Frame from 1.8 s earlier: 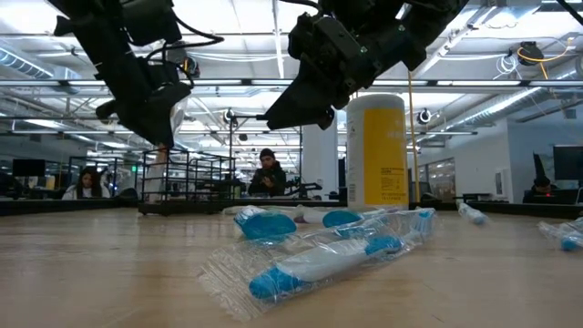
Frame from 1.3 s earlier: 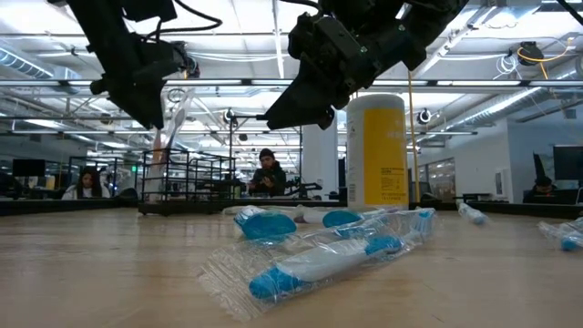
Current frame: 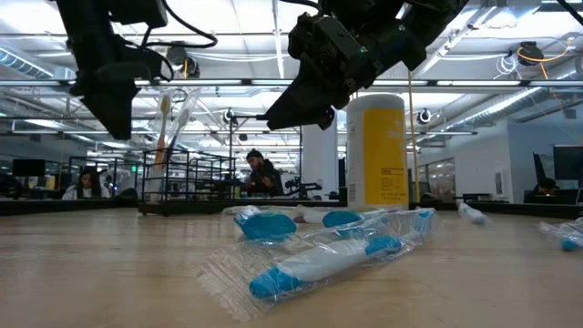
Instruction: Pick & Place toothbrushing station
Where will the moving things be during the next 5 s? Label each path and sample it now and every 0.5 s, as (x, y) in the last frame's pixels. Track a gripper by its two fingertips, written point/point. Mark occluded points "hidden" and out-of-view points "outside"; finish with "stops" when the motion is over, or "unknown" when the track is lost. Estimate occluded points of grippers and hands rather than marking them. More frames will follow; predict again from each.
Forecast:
wrapped green toothbrush: (271, 212) (271, 212) (271, 212) (271, 212) (271, 212) (271, 212) (271, 212) (278, 212) (271, 210) (255, 155) (211, 123)
robot's left gripper: (121, 140)/(128, 140) (130, 120)/(135, 119) (158, 125)/(155, 118) (176, 108)/(171, 102) (176, 108)/(171, 102) (178, 108)/(174, 102) (181, 111)/(178, 105) (181, 111)/(178, 105) (182, 110)/(179, 102) (224, 57)/(221, 38) (227, 98)/(227, 76)
robot's right gripper: (268, 116)/(269, 125) (268, 125)/(273, 131) (270, 127)/(274, 133) (269, 126)/(274, 132) (291, 157)/(296, 159) (279, 176)/(285, 178) (286, 191)/(293, 192) (293, 223)/(299, 222) (296, 216)/(296, 216) (287, 154)/(287, 154) (255, 99)/(255, 99)

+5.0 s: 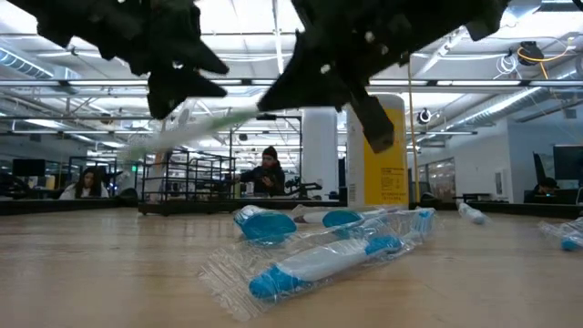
wrapped green toothbrush: (211, 124) (201, 103) (203, 102) (206, 103) (201, 89) (188, 62) (184, 56) (180, 47) (178, 94) (182, 108) (182, 105)
robot's left gripper: (227, 94)/(227, 73) (254, 101)/(254, 73) (253, 92)/(252, 81) (253, 91)/(252, 83) (243, 69)/(242, 63) (229, 50)/(228, 47) (226, 51)/(226, 49) (211, 24)/(211, 24) (197, 76)/(198, 75) (204, 93)/(205, 92) (202, 72)/(203, 71)
robot's right gripper: (258, 105)/(258, 105) (246, 82)/(245, 82) (246, 83)/(246, 83) (246, 85)/(245, 79) (249, 75)/(248, 68) (255, 67)/(254, 61) (261, 50)/(264, 42) (283, 48)/(285, 44) (281, 48)/(283, 45) (276, 48)/(278, 45) (276, 48)/(278, 45)

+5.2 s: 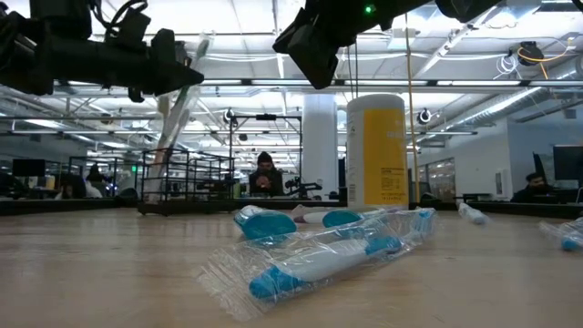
wrapped green toothbrush: (182, 97) (191, 119) (200, 141) (204, 146) (204, 146) (204, 146) (202, 146) (200, 146) (202, 137) (208, 82) (204, 86)
robot's left gripper: (203, 77)/(204, 76) (201, 109)/(203, 108) (201, 103)/(204, 102) (223, 90)/(227, 87) (240, 89)/(244, 90) (235, 133)/(240, 136) (229, 143)/(236, 145) (229, 146)/(232, 147) (234, 135)/(234, 135) (238, 58)/(238, 58) (230, 51)/(230, 51)
robot's right gripper: (276, 48)/(278, 45) (276, 48)/(278, 45) (276, 48)/(278, 45) (270, 72)/(272, 70) (279, 89)/(282, 88) (320, 97)/(320, 97) (323, 83)/(323, 83) stops

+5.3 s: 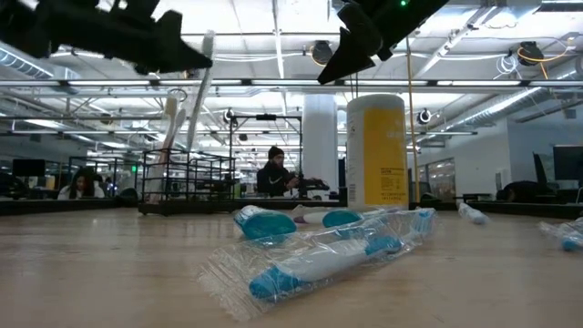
wrapped green toothbrush: (200, 98) (189, 108) (179, 117) (175, 137) (172, 146) (179, 146) (184, 147) stops
robot's left gripper: (210, 63)/(210, 63) (193, 44)/(193, 44) (190, 85)/(190, 85) (185, 109)/(186, 109) (177, 119)/(179, 119) (180, 107)/(188, 106) (198, 54)/(206, 50) (228, 58)/(233, 55) (208, 52)/(212, 50) (186, 72)/(188, 72) (193, 68)/(196, 69)
robot's right gripper: (321, 81)/(321, 81) (321, 82)/(321, 82) (321, 82)/(321, 82) (321, 82)/(321, 82) (321, 82)/(321, 82) (321, 83)/(322, 83) (313, 101)/(319, 102) (311, 123)/(316, 127) (368, 145)/(374, 149) (459, 191)/(476, 194) (447, 206)/(464, 211)

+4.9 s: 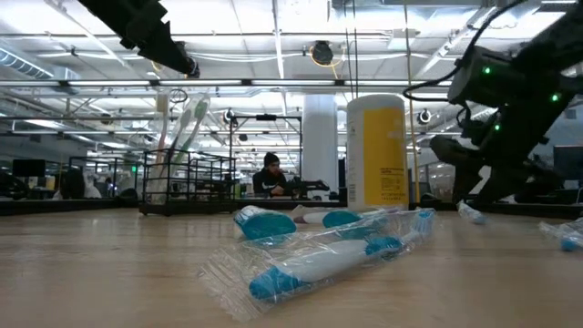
wrapped blue toothbrush: (471, 213) (472, 213) (481, 212) (438, 157) (369, 84) (305, 59) (288, 73) (293, 84) (291, 96) (267, 87) (233, 77)
robot's left gripper: (190, 71)/(194, 71) (198, 62)/(202, 63) (198, 62)/(202, 63) (198, 62)/(202, 62) (200, 59)/(203, 56) (222, 35)/(217, 26) (259, 54)/(255, 46) (264, 47)/(260, 37) (262, 46)/(261, 42) (248, 62)/(248, 59) (223, 24)/(225, 23)
robot's right gripper: (452, 201)/(470, 205) (453, 219)/(465, 221) (460, 226)/(461, 226) (402, 138)/(402, 138) (349, 41)/(349, 41) (259, 11)/(259, 11) (259, 47)/(259, 47) (262, 55)/(262, 55) (263, 57)/(263, 59) (283, 57)/(284, 67) (294, 74)/(296, 82)

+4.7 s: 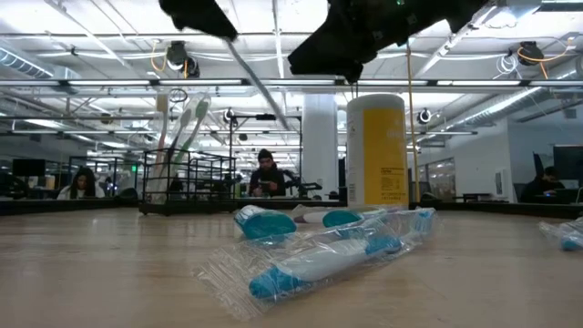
wrapped blue toothbrush: (253, 77) (220, 77) (215, 105) (210, 134) (206, 157) (206, 157) (206, 157) (207, 160) (210, 167) stops
robot's left gripper: (235, 39)/(236, 37) (211, 48)/(212, 47) (205, 87)/(207, 86) (203, 113)/(205, 112) (207, 144)/(209, 143) (207, 137)/(208, 136) (215, 135)/(215, 135) (211, 132)/(209, 135) (224, 87)/(220, 90) (208, 13)/(207, 5) (182, 23)/(178, 8)
robot's right gripper: (290, 62)/(292, 71) (294, 73)/(296, 82) (294, 73)/(296, 82) (294, 74)/(296, 82) (294, 74)/(296, 82) (294, 73)/(296, 82) (294, 74)/(296, 82) (296, 77)/(298, 85) (301, 86)/(303, 94) (298, 84)/(299, 90) (290, 79)/(293, 86)

